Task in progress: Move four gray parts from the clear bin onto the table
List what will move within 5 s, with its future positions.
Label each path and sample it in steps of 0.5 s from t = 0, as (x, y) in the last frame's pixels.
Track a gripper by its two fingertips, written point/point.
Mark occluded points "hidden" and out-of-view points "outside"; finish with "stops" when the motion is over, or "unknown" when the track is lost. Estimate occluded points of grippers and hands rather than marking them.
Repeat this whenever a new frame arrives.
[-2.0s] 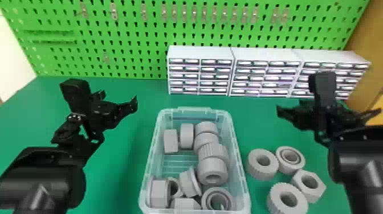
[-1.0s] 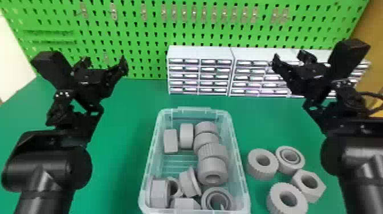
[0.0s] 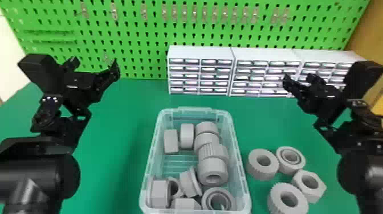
robot's left gripper: (82, 57)/(118, 60) (81, 63)/(116, 65) (79, 64)/(114, 66) (79, 63)/(114, 65) (80, 64)/(115, 65) (80, 64)/(115, 66) (83, 63)/(118, 65) (78, 60)/(114, 62) (61, 51)/(99, 54) (54, 45)/(94, 49) (59, 54)/(99, 57)
robot's right gripper: (287, 73)/(308, 73) (287, 75)/(309, 74) (288, 76)/(309, 75) (286, 76)/(307, 74) (285, 74)/(306, 73) (285, 75)/(306, 74) (285, 73)/(306, 71) (284, 71)/(306, 70) (286, 65)/(308, 63) (287, 67)/(308, 65) (285, 72)/(306, 70)

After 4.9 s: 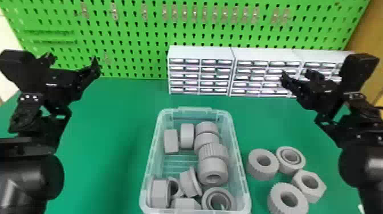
robot's left gripper: (58, 53)/(97, 57) (64, 57)/(102, 61) (65, 59)/(103, 62) stops

